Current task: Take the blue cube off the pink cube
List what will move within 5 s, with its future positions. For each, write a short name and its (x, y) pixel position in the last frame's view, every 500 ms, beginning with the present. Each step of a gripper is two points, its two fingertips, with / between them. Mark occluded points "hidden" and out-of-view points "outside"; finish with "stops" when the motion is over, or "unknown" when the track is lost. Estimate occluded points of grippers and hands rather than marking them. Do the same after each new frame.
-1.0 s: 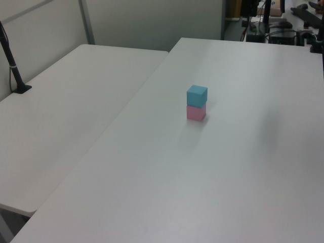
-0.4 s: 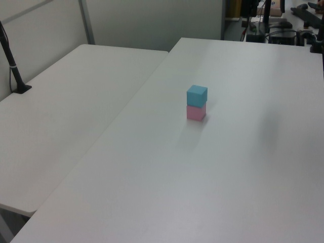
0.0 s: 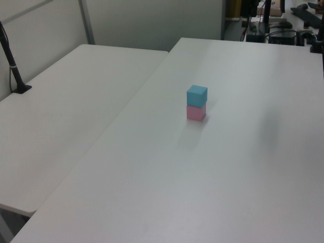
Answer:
blue cube: (197, 96) (197, 96) (197, 96) (197, 96) (197, 96) (197, 96) (197, 96) (202, 77) (220, 60) (229, 66) (228, 77)
gripper: (253, 17)/(245, 27) (253, 17)/(245, 27) (240, 32)/(234, 42) (221, 52)/(213, 60) (207, 77)/(196, 86) (204, 87)/(194, 98) (202, 91)/(196, 98) (204, 73)/(197, 80) (223, 54)/(219, 61) (233, 62)/(230, 68) (231, 72)/(228, 79)

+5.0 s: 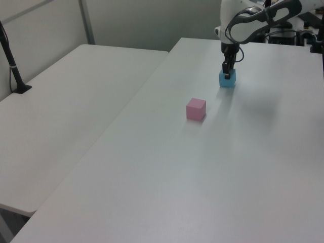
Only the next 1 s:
gripper: (231, 73)/(228, 79) (232, 65)/(227, 76) (249, 28)/(243, 38)

